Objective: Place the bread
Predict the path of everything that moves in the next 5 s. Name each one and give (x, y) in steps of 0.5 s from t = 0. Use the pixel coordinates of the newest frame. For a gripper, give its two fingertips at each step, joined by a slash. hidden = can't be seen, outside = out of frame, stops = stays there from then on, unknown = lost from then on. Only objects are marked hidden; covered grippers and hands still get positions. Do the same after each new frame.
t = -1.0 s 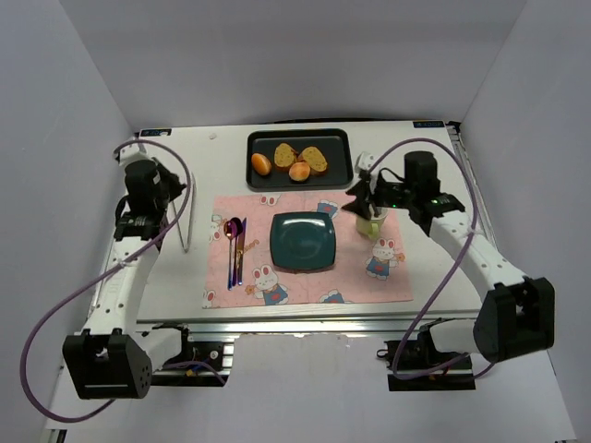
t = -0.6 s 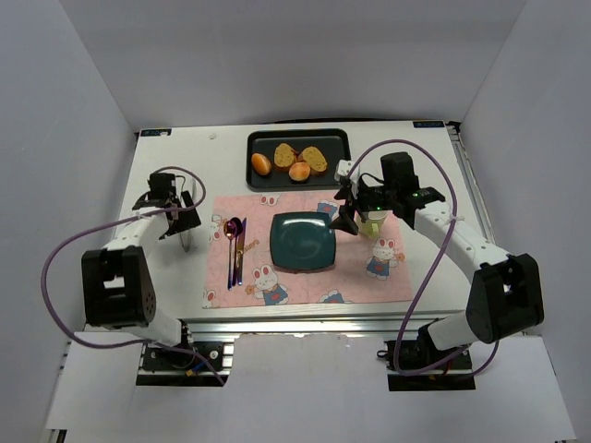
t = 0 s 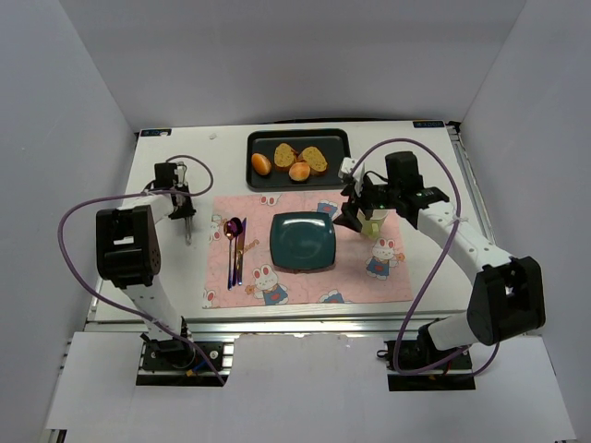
metal tongs: (185, 206) (210, 191) (259, 161) (264, 173) (269, 183) (272, 183) (276, 182) (280, 182) stops
robot's left gripper: (185, 215)/(191, 213) (216, 183)/(220, 181) (260, 171)/(268, 166) (262, 182)/(271, 176) (266, 194)/(278, 188) (269, 191)/(281, 184) (275, 192)/(285, 184) (280, 189)/(287, 183) stops
robot's right gripper: (333, 221)/(341, 195) (341, 215)/(351, 189) (343, 213)/(353, 188) stops

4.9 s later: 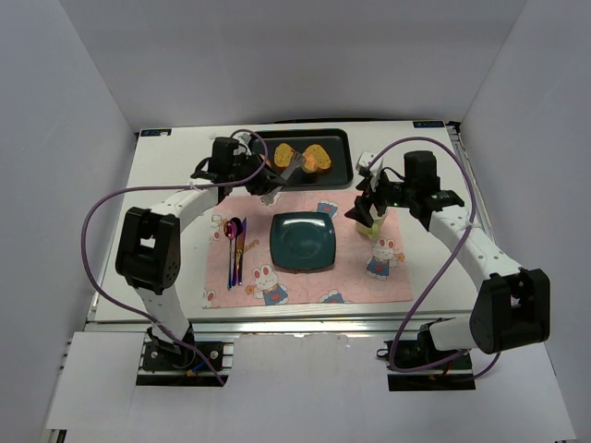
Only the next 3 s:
metal tongs: (284, 178) (276, 198) (273, 243) (272, 243) (260, 234) (211, 220) (181, 220)
round bread bun: (308, 163) (308, 179) (309, 227) (307, 232) stops
robot's left gripper: (282, 185)/(286, 181) (274, 209)/(278, 206) (269, 255)/(274, 252) (265, 254)/(274, 250) (253, 239)/(259, 236) (191, 221)/(195, 221) (165, 229)/(193, 225)
robot's right gripper: (345, 214)/(356, 188) (346, 215)/(357, 189) (345, 216)/(355, 191) (345, 217)/(355, 191) (344, 217)/(354, 192) (343, 222)/(351, 195) (335, 225)/(344, 199)

